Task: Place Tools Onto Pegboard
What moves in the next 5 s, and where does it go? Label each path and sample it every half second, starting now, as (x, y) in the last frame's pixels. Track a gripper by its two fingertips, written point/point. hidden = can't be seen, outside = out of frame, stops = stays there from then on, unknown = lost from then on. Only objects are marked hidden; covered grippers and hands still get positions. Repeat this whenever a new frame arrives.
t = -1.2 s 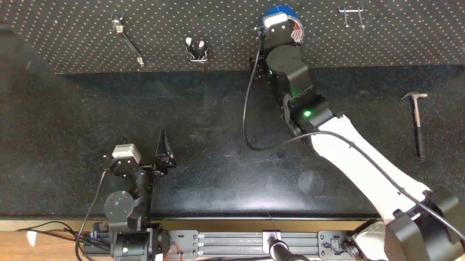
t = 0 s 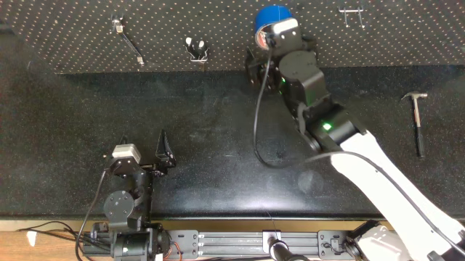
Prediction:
black-handled claw hammer: (417, 123) (417, 123) (417, 123) (417, 123) (417, 123) (417, 123) (418, 123) (418, 123) (418, 123) (410, 111) (390, 82)
right gripper: (248, 48)/(288, 39) (325, 111)/(363, 107) (389, 122)/(425, 120) (394, 125)/(428, 124) (400, 129)/(430, 128) (405, 131)/(429, 130) (411, 132)/(425, 131) (415, 133)/(423, 132) (416, 132)/(424, 131) (409, 122)/(416, 121) (388, 96)/(395, 95)

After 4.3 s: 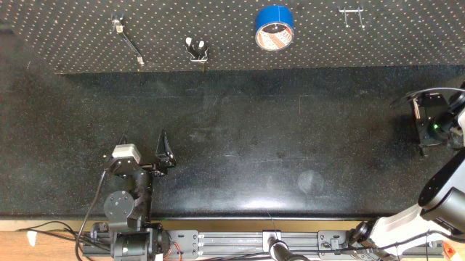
black-handled claw hammer: (418, 123) (398, 94) (377, 65) (357, 36) (354, 34) (351, 32) stops
right gripper: (417, 132)/(424, 131) (396, 106)/(404, 105) (376, 81)/(383, 79) (355, 55)/(363, 53) (348, 58)/(364, 51) (341, 60)/(365, 50) (330, 92)/(368, 80) (336, 116)/(377, 109) (329, 133)/(369, 127) (332, 132)/(373, 125) (331, 132)/(373, 125)

